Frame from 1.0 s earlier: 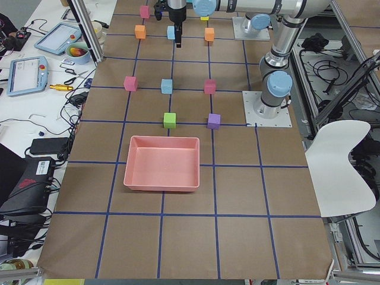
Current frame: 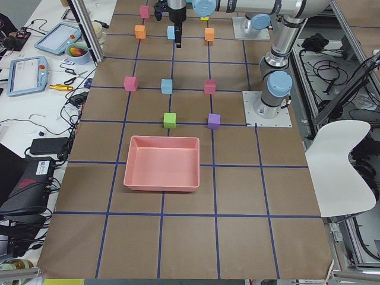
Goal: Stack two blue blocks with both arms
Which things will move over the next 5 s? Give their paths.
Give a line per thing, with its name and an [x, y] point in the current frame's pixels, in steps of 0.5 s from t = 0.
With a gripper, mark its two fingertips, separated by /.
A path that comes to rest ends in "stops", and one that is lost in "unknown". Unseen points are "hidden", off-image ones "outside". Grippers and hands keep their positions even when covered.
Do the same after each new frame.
light blue block: [167, 86] [167, 86] [167, 86] [167, 86] [167, 86] [167, 86] [167, 86] [166, 85] [164, 85] [163, 78] [162, 71]
left gripper: [179, 48]/[179, 42] [176, 51]/[176, 45] [171, 60]/[171, 54] [162, 79]/[163, 72] [164, 85]/[164, 78] [166, 90]/[166, 83] [167, 91]/[167, 84] [166, 90]/[166, 83] [164, 88]/[165, 83] [163, 81]/[164, 76] [162, 74]/[162, 69]
right gripper: outside outside outside [169, 21]/[169, 15] [172, 29]/[172, 23] [172, 33]/[172, 28] [170, 35]/[170, 30] [169, 44]/[169, 39] [168, 53]/[168, 48] [168, 51]/[168, 46] [168, 48]/[168, 43]

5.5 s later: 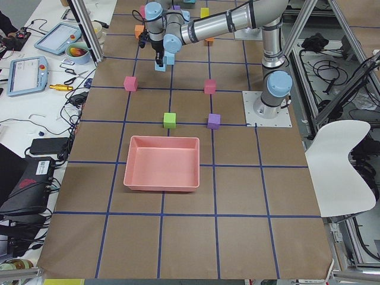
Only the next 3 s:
light blue block: [160, 64] [164, 58] [167, 52] stops
left gripper: [160, 66]/[161, 61] [164, 61]/[164, 55] [167, 55]/[167, 49] [169, 52]/[169, 46] [169, 53]/[169, 46] [168, 53]/[168, 46] [165, 52]/[166, 45]
right gripper: [169, 45]/[169, 39] [168, 40]/[168, 34] [167, 36]/[167, 30] [167, 33]/[167, 27] [167, 33]/[167, 27] [167, 33]/[167, 27] outside

